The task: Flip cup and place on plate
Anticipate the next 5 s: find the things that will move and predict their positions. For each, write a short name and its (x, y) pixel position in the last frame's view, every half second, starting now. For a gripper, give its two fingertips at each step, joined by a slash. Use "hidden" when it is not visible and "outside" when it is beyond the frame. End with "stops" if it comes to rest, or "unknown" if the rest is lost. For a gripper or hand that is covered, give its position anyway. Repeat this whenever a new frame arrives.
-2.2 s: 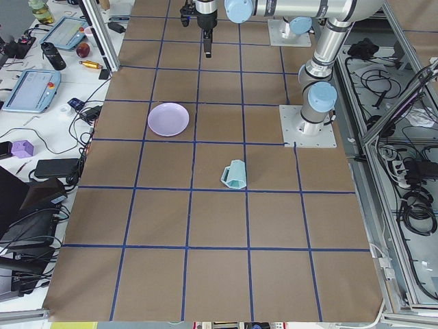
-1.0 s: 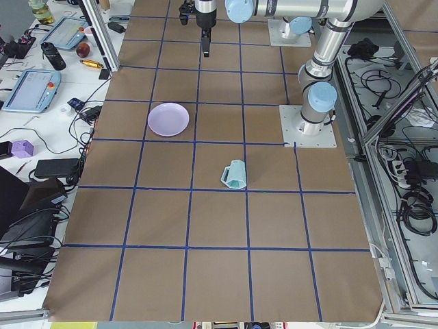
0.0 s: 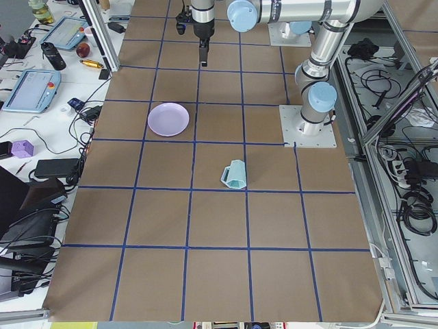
robot's left gripper: (205, 66)/(206, 52) (206, 89)/(209, 72) (216, 124)/(219, 104) (226, 156)/(229, 135) (231, 176)/(233, 155) (234, 187)/(235, 166) (237, 186)/(237, 165) (240, 181)/(240, 162) (238, 178)/(239, 165) (238, 168)/(238, 165) (237, 162)/(237, 161)

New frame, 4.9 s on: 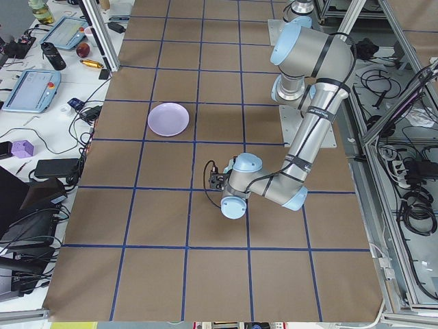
light teal faceted cup: (233, 171) (225, 156) (216, 141) (204, 127) (189, 113) (179, 109) (173, 109) (168, 110) (167, 113) stops
robot's left gripper: (237, 162)/(237, 161) (234, 155)/(234, 154) (226, 139)/(226, 138) (210, 119)/(210, 118) (194, 105)/(194, 105) (184, 101)/(185, 101) (178, 105)/(179, 105) (175, 107)/(176, 106) (174, 110)/(175, 109) (172, 114)/(176, 110) (170, 105)/(181, 94)

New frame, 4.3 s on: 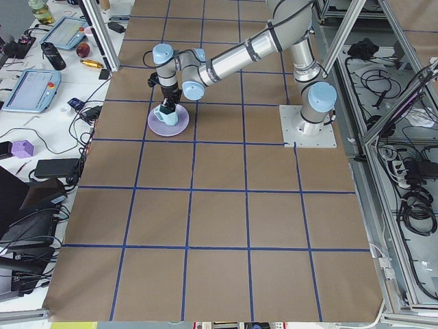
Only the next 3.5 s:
robot's left gripper: (174, 112)/(175, 111) (170, 111)/(178, 103) (176, 96)/(186, 84) (193, 77)/(198, 63) (211, 60)/(212, 46) (218, 53)/(216, 39) stops

